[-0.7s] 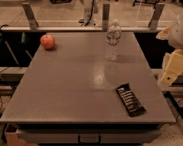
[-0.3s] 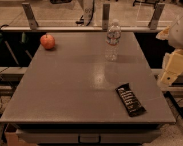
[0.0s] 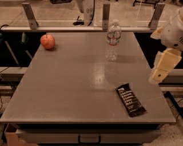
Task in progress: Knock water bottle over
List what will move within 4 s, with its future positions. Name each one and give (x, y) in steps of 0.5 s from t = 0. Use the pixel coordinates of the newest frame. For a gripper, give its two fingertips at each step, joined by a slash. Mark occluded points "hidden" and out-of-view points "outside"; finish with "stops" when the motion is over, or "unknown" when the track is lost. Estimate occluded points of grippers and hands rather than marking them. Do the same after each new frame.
clear plastic water bottle: (113, 41) (113, 41) (113, 41) (113, 41) (113, 41) (91, 50) (84, 55) (83, 58) (83, 57)
robot gripper with yellow fingers: (153, 82)/(152, 36) (137, 71)/(141, 33) (126, 64)/(132, 33) (117, 60)/(124, 33) (110, 58)/(118, 34) (101, 58)/(104, 32) (102, 57)/(104, 30) (112, 53)/(116, 26) (130, 46)/(141, 17)

